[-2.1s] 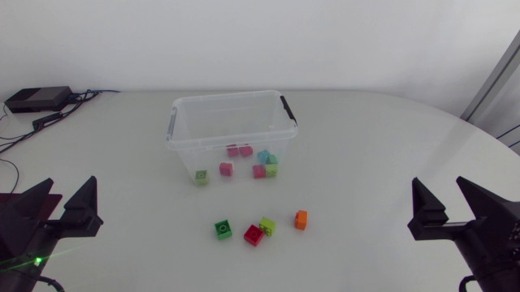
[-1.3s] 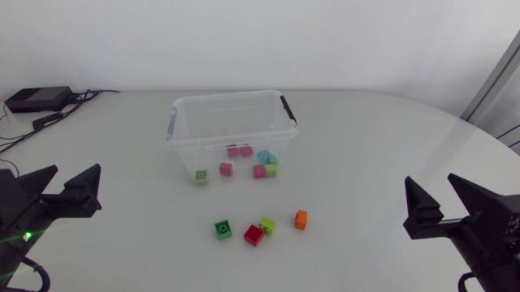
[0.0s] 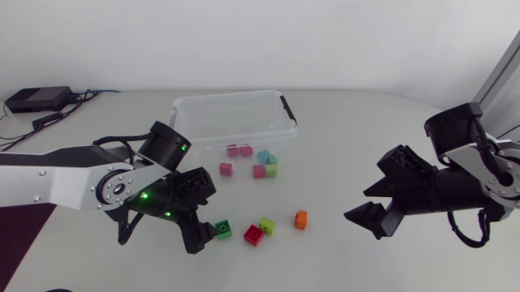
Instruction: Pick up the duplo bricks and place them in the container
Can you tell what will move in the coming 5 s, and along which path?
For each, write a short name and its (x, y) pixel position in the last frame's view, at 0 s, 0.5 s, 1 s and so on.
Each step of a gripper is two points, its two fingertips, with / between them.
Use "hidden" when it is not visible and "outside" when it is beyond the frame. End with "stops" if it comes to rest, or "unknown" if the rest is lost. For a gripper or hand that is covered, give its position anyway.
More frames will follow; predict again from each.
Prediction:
green duplo brick: (223, 230) (223, 230) (217, 215) (212, 201) (208, 155) (206, 148) (205, 150) hidden hidden hidden hidden
orange duplo brick: (301, 220) (301, 220) (300, 221) (299, 222) (302, 221) (294, 177) (285, 127) (265, 126) (239, 156) hidden hidden
robot's left gripper: (207, 208)/(218, 240) (217, 218)/(224, 247) (224, 227)/(226, 239) (216, 214)/(219, 226) (208, 148)/(214, 159) (201, 102)/(210, 108) (179, 85)/(207, 99) (198, 162)/(219, 193) (226, 205)/(243, 239) (241, 218)/(261, 248) (247, 229)/(262, 249)
robot's right gripper: (342, 221)/(363, 198) (322, 233)/(337, 202) (304, 238)/(314, 207) (297, 239)/(304, 214) (300, 232)/(303, 221) (302, 206)/(306, 195) (289, 145)/(296, 135) (255, 111)/(263, 103) (270, 108)/(297, 88) (324, 148)/(357, 130) (328, 185)/(358, 165)

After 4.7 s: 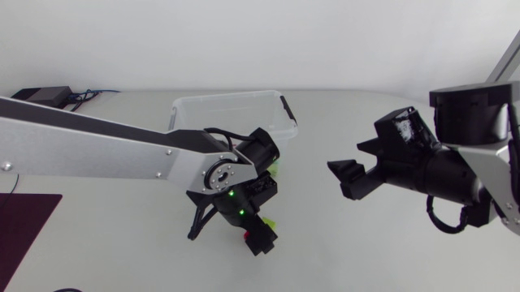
red duplo brick: (253, 235) hidden (239, 208) (217, 135) (210, 106) (214, 170) (218, 169) stops
lime duplo brick: (267, 226) (267, 226) (267, 226) (267, 226) hidden (276, 208) (271, 141) (262, 119) (255, 151) (254, 156) (254, 156)
robot's left gripper: (242, 221)/(262, 249) (247, 236)/(256, 248) (230, 209)/(238, 219) (211, 134)/(221, 142) (206, 108)/(216, 114) (201, 109)/(225, 121) (159, 94)/(193, 109) (119, 99)/(157, 119) (64, 93)/(112, 116) (34, 97)/(92, 121) (21, 123)/(82, 142)
robot's right gripper: (325, 171)/(356, 152) (322, 197)/(348, 174) (295, 234)/(313, 205) (264, 246)/(279, 216) (261, 236)/(268, 222) (275, 217)/(279, 210) (282, 131)/(289, 124) (252, 107)/(260, 102) (252, 99)/(281, 82) (323, 107)/(362, 88) (396, 132)/(446, 115)

